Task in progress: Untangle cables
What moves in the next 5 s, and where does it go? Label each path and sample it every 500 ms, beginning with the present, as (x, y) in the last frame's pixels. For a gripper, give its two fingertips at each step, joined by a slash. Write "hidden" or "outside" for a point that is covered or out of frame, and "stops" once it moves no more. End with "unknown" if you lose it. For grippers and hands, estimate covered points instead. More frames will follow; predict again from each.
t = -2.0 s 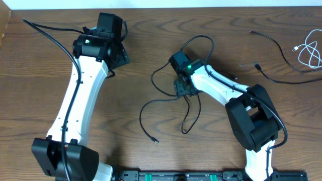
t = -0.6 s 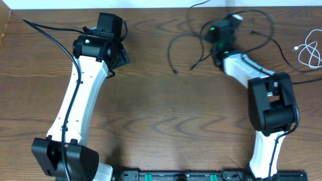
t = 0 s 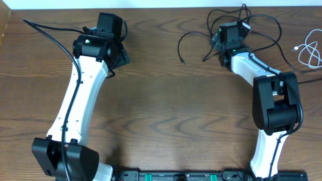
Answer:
robot's right gripper: (219, 36)/(238, 48) (212, 46)/(231, 55) (208, 37)/(230, 42) (221, 26)/(248, 31) stops

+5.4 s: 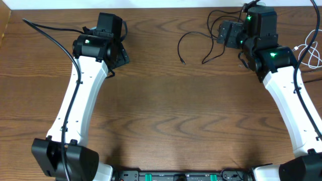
robot's left gripper: (92, 66)/(117, 57) (83, 64)/(110, 53) (80, 70)/(106, 54) (87, 75)/(108, 63) (91, 97)/(110, 87) (90, 106)/(108, 97) (88, 106)/(110, 98) (94, 103)/(118, 100) stops

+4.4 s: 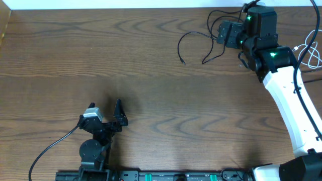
robot's right gripper: (221, 27)/(248, 32) (221, 27)/(248, 32) (221, 27)/(248, 32) (221, 32)/(247, 36) (235, 58)/(263, 63) (243, 74)/(270, 81) (245, 91)/(272, 95) (246, 99)/(274, 102) (250, 99)/(280, 103) (254, 99)/(284, 104) (256, 98)/(285, 105)

